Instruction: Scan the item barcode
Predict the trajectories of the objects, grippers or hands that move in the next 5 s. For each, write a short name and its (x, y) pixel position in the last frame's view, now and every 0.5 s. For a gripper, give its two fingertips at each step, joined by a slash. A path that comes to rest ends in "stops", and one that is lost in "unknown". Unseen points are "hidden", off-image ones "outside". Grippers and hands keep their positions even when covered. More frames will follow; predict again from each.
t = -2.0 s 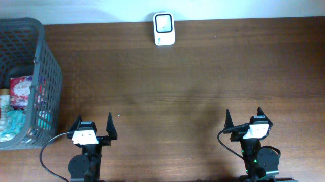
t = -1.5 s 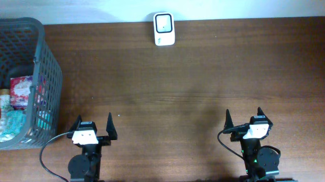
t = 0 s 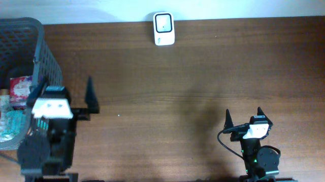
red and purple package: (27, 92) (27, 92) (27, 92) (27, 92) (23, 84) (13, 66) (63, 46) (140, 39) (163, 81) (169, 89) (169, 89)
robot's left gripper: (50, 76)/(89, 77) (59, 25)/(96, 27) outside/(6, 23) outside/(11, 67) (21, 91)/(40, 84) (32, 92)/(32, 92) outside (147, 34)/(147, 34) (161, 74)/(177, 75) (104, 29)/(130, 25) outside/(21, 29)

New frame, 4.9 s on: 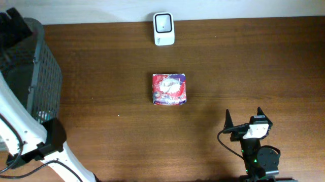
red and purple package: (169, 89) (169, 89) (169, 89) (169, 89) (169, 89) (170, 89) (173, 89) (177, 89) stops
teal soft pouch: hidden hidden hidden hidden hidden (112, 62) (128, 75) (145, 88) (148, 91) stops
robot's left gripper: outside/(29, 23) outside/(24, 73) (8, 120)/(31, 105) (24, 131)/(27, 129) outside (124, 65)/(126, 65) (142, 85)/(144, 85) (139, 71)/(156, 69) (2, 58)/(35, 41) outside/(17, 86) (1, 123)/(22, 113)

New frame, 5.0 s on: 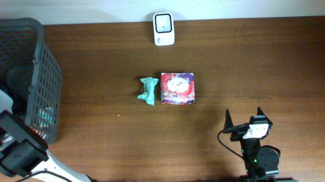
white tube with gold cap: (6, 116) (13, 79) (19, 42) (88, 66) (131, 81) (134, 84) stops
small teal tissue pack: (46, 117) (50, 117) (54, 116) (54, 116) (54, 116) (54, 116) (54, 116) (54, 116) (28, 70) (59, 51) (139, 69)
small orange pack: (37, 134) (41, 135) (46, 135) stops
gray plastic basket: (26, 84) (30, 84) (34, 84) stops
robot's left gripper: (1, 123)/(22, 113) (10, 73)/(10, 73) (11, 38)/(11, 38) (114, 53)/(114, 53) (130, 80)/(135, 80) (30, 29)/(53, 20) (11, 94)/(28, 83) (45, 116)/(56, 108) (31, 76)/(31, 76) (66, 12)/(66, 12) (201, 55)/(201, 55)

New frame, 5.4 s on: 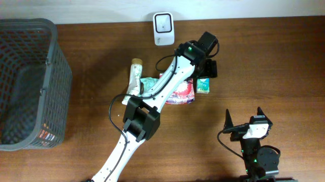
small orange pack: (46, 135) hidden hidden (46, 135) (46, 135) (12, 78) hidden hidden (120, 83) stops
robot's left gripper: (194, 76)/(214, 73) (97, 29)/(125, 18) (20, 54)/(48, 35) outside/(16, 79) (47, 137)/(57, 122) (24, 89)/(24, 89) (101, 48)/(101, 48) (120, 82)/(121, 82) (101, 57)/(105, 57) (55, 77)/(55, 77) (35, 83)/(35, 83)

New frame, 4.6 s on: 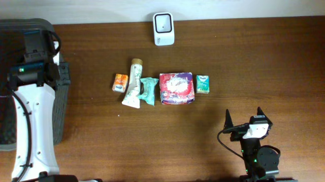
small teal tissue pack: (203, 84) (203, 84) (203, 84) (203, 84) (203, 84) (203, 84) (203, 84) (204, 85) (236, 86) (240, 93) (239, 96)
gray plastic basket: (31, 84) (27, 85) (22, 86) (18, 86) stops
robot's left gripper: (53, 77)/(53, 77) (33, 91)/(33, 91) (56, 50)/(91, 54) (109, 52)/(135, 60) (88, 51)/(115, 54) stops
robot's right gripper: (228, 110)/(255, 107) (228, 110)/(255, 107) (228, 110)/(255, 107) (219, 112)/(244, 107) (233, 103)/(263, 89) (199, 71)/(220, 68) (204, 73)/(224, 76) (202, 86)/(210, 89) (248, 85)/(248, 85) (217, 92)/(226, 91) (248, 89)/(260, 93)

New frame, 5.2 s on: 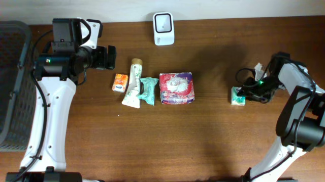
small teal tissue pack: (238, 96) (227, 89) (212, 92) (209, 92) (201, 92) (194, 76) (188, 55) (182, 34) hidden (305, 56) (310, 70)
robot's right gripper: (239, 95)/(245, 98) (230, 82)/(230, 82) (188, 74)/(211, 73) (228, 92)/(229, 93) (202, 86)/(212, 91) (202, 95)/(202, 95) (182, 56)/(182, 56) (185, 38)/(185, 38) (171, 19)/(171, 19) (311, 52)/(311, 52) (231, 60)/(245, 69)

